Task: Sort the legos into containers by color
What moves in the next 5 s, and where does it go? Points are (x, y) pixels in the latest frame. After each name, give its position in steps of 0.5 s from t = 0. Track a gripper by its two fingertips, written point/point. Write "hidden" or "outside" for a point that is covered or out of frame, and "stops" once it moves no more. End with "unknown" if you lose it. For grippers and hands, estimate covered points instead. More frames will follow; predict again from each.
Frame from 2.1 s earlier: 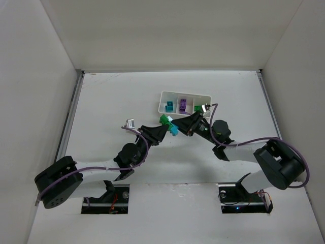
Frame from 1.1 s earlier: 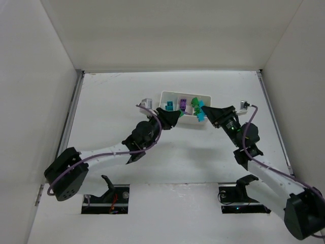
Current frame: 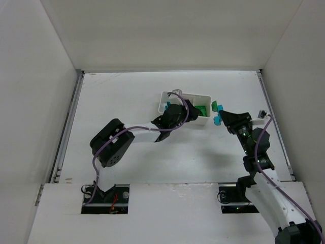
rounded green lego brick: (214, 106) (198, 108) (194, 106) (190, 104) (187, 105) (194, 100) (198, 102) (200, 106) (200, 108) hidden hidden
small teal lego brick: (217, 120) (203, 123) (199, 120) (195, 117) (192, 115) (187, 115) hidden hidden hidden hidden hidden
long teal lego brick: (220, 112) (205, 114) (201, 112) (197, 110) (194, 110) (200, 106) (204, 108) (206, 112) (206, 115) (204, 115) (202, 116)
robot's left gripper: (191, 112)/(199, 111) (192, 128)/(199, 125) (188, 127)/(195, 125) (190, 121)/(195, 119) (192, 118)/(195, 116) (189, 118)/(192, 116) (172, 95)/(177, 93) (173, 105)/(179, 104) (169, 101)/(179, 100) (170, 101)/(183, 100) (182, 114)/(194, 114)
robot's right gripper: (221, 110)/(222, 113) (205, 112)/(207, 115) (204, 109)/(205, 112) (197, 108)/(198, 111) (193, 108)/(194, 111) (202, 103)/(202, 107) (205, 108)/(205, 110) (207, 111)/(208, 113) (207, 113)/(208, 115) (205, 115)/(207, 117) (200, 116)/(203, 118)

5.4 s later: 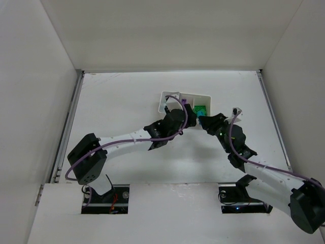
long teal lego brick: (200, 116) (201, 117) (202, 117) (204, 117) (205, 117) (206, 116) (208, 115) (214, 113) (215, 114) (211, 114) (194, 110)
robot's left gripper: (184, 116)/(196, 115) (188, 113)/(196, 112) (189, 114)/(194, 113) (179, 136)/(190, 137) (185, 143)/(199, 148) (187, 144)/(199, 151) (188, 145)/(196, 149) (188, 115)/(197, 117) (194, 106)/(203, 107) (187, 105)/(201, 106) (144, 115)/(158, 113)
robot's right gripper: (200, 116)/(204, 118) (200, 117)/(203, 119) (199, 118)/(202, 120) (203, 117)/(207, 119) (204, 117)/(208, 119) (207, 115)/(210, 118) (207, 115)/(211, 117) (215, 112)/(218, 114) (216, 113)/(219, 116) (213, 114)/(217, 116) (194, 116)/(197, 118)

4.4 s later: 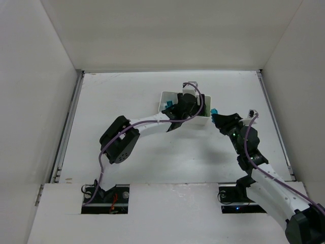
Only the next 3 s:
long teal lego brick: (214, 115) (198, 111) (182, 107) (173, 106) (167, 109) stops
robot's left gripper: (191, 105)/(205, 106) (150, 109)/(164, 107) (133, 119)/(151, 117) (124, 122)/(141, 117) (125, 124)/(141, 118) (123, 123)/(140, 117) (123, 125)/(140, 119)
robot's right gripper: (214, 114)/(217, 116) (198, 118)/(202, 120) (182, 108)/(185, 110) (172, 98)/(176, 100) (167, 98)/(174, 101) (199, 105)/(199, 105) (229, 121)/(238, 130)

